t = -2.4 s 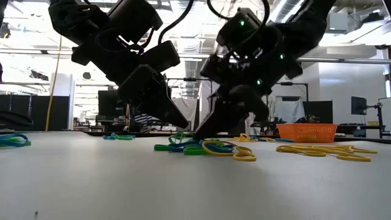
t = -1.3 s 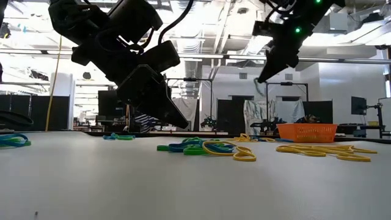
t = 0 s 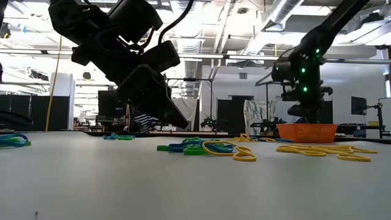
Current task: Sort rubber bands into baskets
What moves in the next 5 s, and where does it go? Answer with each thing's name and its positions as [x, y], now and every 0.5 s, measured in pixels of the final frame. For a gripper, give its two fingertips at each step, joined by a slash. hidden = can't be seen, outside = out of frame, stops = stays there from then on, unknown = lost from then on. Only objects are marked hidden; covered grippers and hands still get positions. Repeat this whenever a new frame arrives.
robot's left gripper: [187, 126]/[186, 127] [187, 125]/[186, 127] [187, 125]/[186, 127] [187, 125]/[187, 127] [187, 125]/[187, 127] [187, 125]/[187, 127] [187, 125]/[187, 127] [188, 124]/[187, 126] [183, 129]/[181, 133] [182, 129]/[178, 130] [161, 81]/[154, 78]
robot's right gripper: [313, 125]/[313, 125] [310, 128]/[313, 125] [299, 123]/[305, 120] [283, 107]/[288, 105] [273, 88]/[277, 87] [269, 81]/[271, 81] [265, 56]/[263, 61] [260, 47]/[256, 53] [234, 65]/[231, 67] [220, 83]/[218, 83] [211, 71]/[210, 72]

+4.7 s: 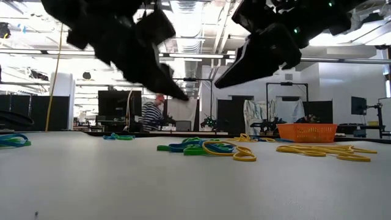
green rubber band: [6, 144] [6, 144] [6, 144] [6, 144] [6, 144] [8, 143] [17, 141] [25, 141] [27, 144] stops
blue rubber band: [12, 139] [12, 139] [12, 139] [12, 139] [12, 139] [17, 136] [45, 124] [64, 118] [65, 127] [74, 135] [77, 138]
green rubber band: [15, 142] [15, 142] [15, 142] [15, 142] [15, 142] [21, 140] [52, 128] [74, 121] [74, 130] [77, 137] [79, 141]
robot's left gripper: [188, 96]/[182, 92] [140, 92]/[135, 92] [95, 110]/[92, 110] [37, 123]/[33, 120] [23, 133]/[20, 135] [16, 143]/[14, 144] [53, 119]/[53, 119] [78, 107]/[78, 107] [79, 108]/[78, 109] [48, 129]/[43, 127] [18, 151]/[14, 151]
robot's right gripper: [218, 86]/[216, 86] [209, 69]/[208, 70] [210, 74]/[209, 74] stops

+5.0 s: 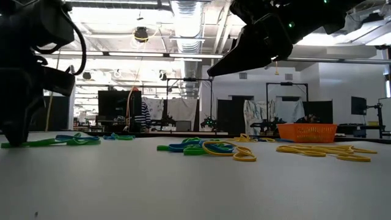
green rubber band: [29, 144] [34, 144] [89, 96] [137, 57] [166, 71] [172, 61] [175, 62] [200, 75] [235, 88] [269, 103] [296, 112]
robot's left gripper: [18, 151]/[14, 151] [31, 148]/[31, 148] [82, 92]/[82, 92] [130, 53]/[130, 53] [158, 59]/[158, 59] [164, 50]/[164, 50] [166, 56]/[166, 56] [174, 68]/[170, 65] [171, 69]/[167, 66] [168, 66]/[163, 62] [165, 67]/[159, 63]
robot's right gripper: [210, 74]/[209, 75] [210, 74]/[209, 75] [209, 72]/[208, 73] [189, 48]/[188, 53] [181, 56]/[180, 59] [182, 60]/[181, 62] [182, 64]/[182, 64] [198, 79]/[198, 79] [235, 80]/[235, 80] [271, 94]/[271, 94] [296, 103]/[296, 103]

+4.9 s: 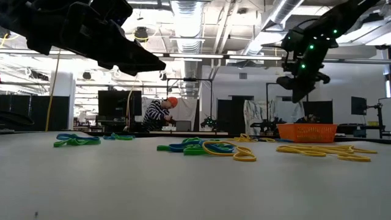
blue rubber band: [77, 138] [77, 138] [77, 138] [77, 138] [77, 138] [77, 138] [77, 138] [77, 138] [82, 136] [100, 121] [136, 96]
robot's left gripper: [165, 67]/[159, 62] [165, 68]/[159, 63] [164, 70]/[158, 64] [163, 73]/[157, 68] [160, 86]/[157, 84] [138, 110]/[139, 109] [85, 126]/[86, 124] [69, 143]/[66, 145] [82, 134]/[82, 134] [91, 117]/[91, 117] [142, 72]/[142, 72]
robot's right gripper: [294, 102]/[294, 102] [299, 108]/[299, 108] [299, 122]/[304, 120] [290, 104]/[299, 102] [268, 94]/[272, 95] [257, 85]/[257, 88] [246, 68]/[244, 74] [245, 68]/[243, 74] [244, 65]/[242, 72] [244, 65]/[242, 72] [223, 59]/[218, 66]

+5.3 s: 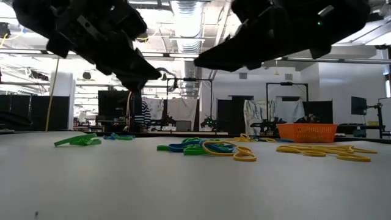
blue rubber band: [158, 81] [180, 74] [188, 80] [228, 78] [281, 71] hidden hidden hidden hidden hidden hidden
robot's left gripper: [159, 77]/[159, 77] [181, 70]/[181, 70] [181, 73]/[181, 73] [188, 86]/[185, 82] [199, 80]/[194, 77] [203, 80]/[201, 78] [204, 78]/[204, 77] [205, 77]/[204, 76] [203, 82]/[202, 80] [194, 98]/[193, 97] [186, 106]/[183, 105]
robot's right gripper: [199, 59]/[195, 64] [190, 81]/[186, 82] [192, 89]/[191, 89] [218, 92]/[218, 92] [345, 72]/[344, 72] outside outside outside outside outside [325, 68]/[316, 73]

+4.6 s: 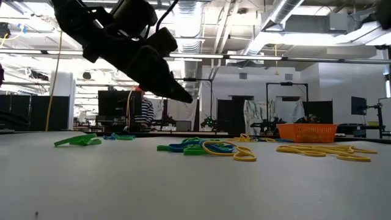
blue rubber band: [185, 147] [185, 147] [185, 147] [188, 147] [183, 145] [180, 144] [180, 144] [181, 144] [188, 129] [196, 110] [204, 92]
green rubber band: [202, 150] [202, 150] [202, 150] [204, 149] [194, 147] [191, 149] stops
robot's left gripper: [191, 102]/[191, 100] [186, 108]/[182, 106] [194, 134]/[192, 134] [199, 150]/[199, 153] [190, 151]/[189, 153] [179, 132]/[175, 134] [182, 135]/[181, 136] [193, 148]/[193, 149] [202, 138]/[202, 138] [212, 101]/[212, 101] [218, 89]/[218, 89]
robot's right gripper: outside [306, 67]/[300, 69] [287, 81]/[285, 81] [283, 75]/[281, 76] [283, 74]/[281, 75] [283, 74]/[281, 75] [282, 72]/[280, 73] [280, 77]/[278, 78] [273, 90]/[272, 89] [249, 86]/[247, 89] [220, 87]/[220, 92]

